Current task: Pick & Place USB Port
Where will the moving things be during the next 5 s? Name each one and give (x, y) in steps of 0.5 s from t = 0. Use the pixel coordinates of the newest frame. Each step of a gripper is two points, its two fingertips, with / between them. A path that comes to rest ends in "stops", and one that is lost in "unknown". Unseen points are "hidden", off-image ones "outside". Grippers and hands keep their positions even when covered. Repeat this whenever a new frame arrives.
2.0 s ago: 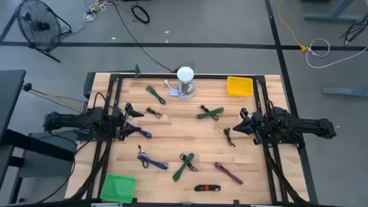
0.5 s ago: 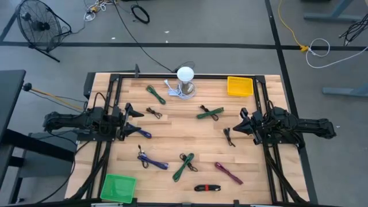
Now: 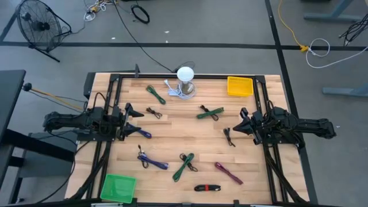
robot's right gripper: (233, 129)/(233, 129) (232, 125)/(232, 124) (240, 113)/(240, 112) (240, 102)/(240, 102) (238, 93)/(238, 93) (223, 88)/(223, 87) (214, 103)/(214, 102) (213, 113)/(213, 112) (214, 114)/(214, 107) (217, 115)/(218, 108) (217, 113)/(219, 105)

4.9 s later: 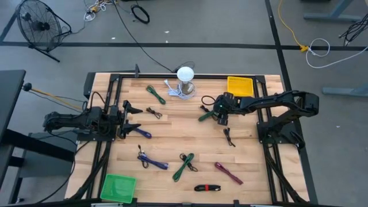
green bundled cable: (210, 114) (210, 113) (210, 107) (208, 104) (217, 81) (228, 71) (239, 75) (240, 78) (239, 78) (240, 79) (239, 82)
robot's right gripper: (218, 112)/(219, 105) (218, 112)/(219, 107) (218, 110)/(218, 110) (216, 106)/(216, 106) (220, 86)/(220, 86) (237, 75)/(237, 75) (249, 83)/(249, 83) (248, 86)/(248, 86) (246, 85)/(246, 85) stops

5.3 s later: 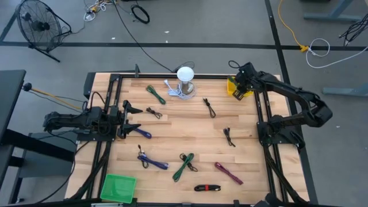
black USB cable: (209, 108) (209, 108) (209, 108) (209, 108) (208, 108) (206, 106) (201, 104) (190, 103) (183, 98) (187, 100) (186, 103)
robot's left gripper: (143, 112)/(141, 125) (143, 112)/(141, 125) (143, 111)/(141, 125) (143, 111)/(141, 124) (143, 111)/(141, 124) (140, 108)/(138, 122) (139, 108)/(136, 121) (143, 103)/(142, 115) (161, 92)/(164, 107) (183, 90)/(186, 107) (191, 95)/(191, 109)
robot's right gripper: (239, 88)/(241, 85) (225, 99)/(228, 94) (213, 108)/(216, 102) (210, 113)/(214, 105) (211, 112)/(211, 111) (210, 109)/(210, 109) (209, 105)/(209, 105) (194, 105)/(194, 105) (190, 100)/(190, 100) (194, 103)/(194, 103) (193, 103)/(193, 103)

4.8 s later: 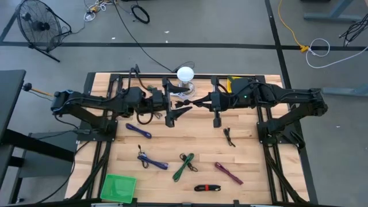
black USB cable: (186, 103) (186, 103) (186, 104) (160, 118) (130, 153) (117, 181) (112, 189) (112, 191) (116, 189) (120, 190) (121, 189)
robot's left gripper: (190, 90)/(192, 107) (191, 103)/(191, 104) (190, 101)/(190, 102) (166, 117)/(166, 118) (138, 152)/(138, 152) (120, 178)/(121, 178) (114, 188)/(115, 188) (115, 185)/(116, 186) (119, 186)/(121, 189) (122, 183)/(125, 187) (128, 161)/(131, 165)
robot's right gripper: (194, 104)/(194, 104) (193, 104)/(193, 103) (202, 100)/(202, 96) (209, 98)/(210, 93) (208, 87)/(210, 82) (209, 87)/(211, 83) (210, 85)/(212, 82) (207, 86)/(209, 82) (209, 83)/(211, 79) (209, 82)/(211, 79) (210, 86)/(212, 82)

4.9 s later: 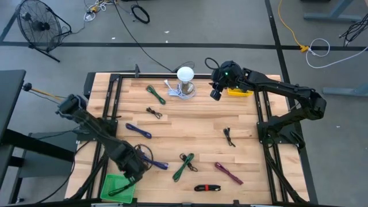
green bundled cable: (156, 94) (156, 94) (156, 94) hidden hidden hidden (158, 94) (164, 91) (175, 95) (183, 100) (190, 102)
robot's left gripper: (126, 171)/(129, 175) (139, 123)/(140, 128) (155, 94)/(155, 98) (160, 94)/(159, 98) (161, 98)/(160, 101) (161, 99)/(161, 100) (163, 97)/(163, 97) (170, 86)/(170, 86) (176, 97)/(176, 97) (180, 99)/(180, 99) (191, 100)/(191, 100)
robot's right gripper: (209, 84)/(211, 81) (205, 103)/(206, 100) (200, 125)/(199, 122) (200, 135)/(198, 131) (199, 136)/(198, 132) (198, 134)/(197, 130) (197, 129)/(196, 124) (195, 116)/(195, 112) (197, 103)/(197, 99) (198, 102)/(198, 98) (196, 104)/(196, 100)

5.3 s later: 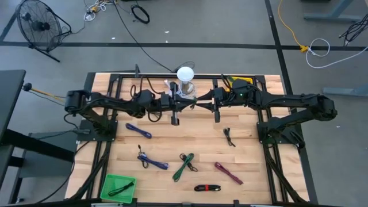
green bundled cable: (194, 103) (195, 104) (199, 102) (217, 94) (226, 90) (235, 86) (238, 85) (238, 85) (238, 85) (238, 85) hidden
robot's left gripper: (194, 102)/(194, 102) (196, 103)/(196, 103) (196, 102)/(196, 104) (191, 105)/(191, 109) (189, 125)/(188, 130) (187, 135)/(186, 140) (185, 141)/(183, 146) (184, 141)/(182, 146) (184, 141)/(182, 146) (185, 140)/(183, 145) (181, 131)/(180, 136)
robot's right gripper: (196, 104)/(196, 100) (195, 105)/(195, 104) (198, 104)/(198, 104) (222, 91)/(222, 90) (234, 77)/(235, 77) (238, 76)/(238, 76) (238, 80)/(238, 79) (239, 81)/(239, 81) (239, 81)/(241, 79) (229, 85)/(232, 81) (214, 101)/(215, 97)

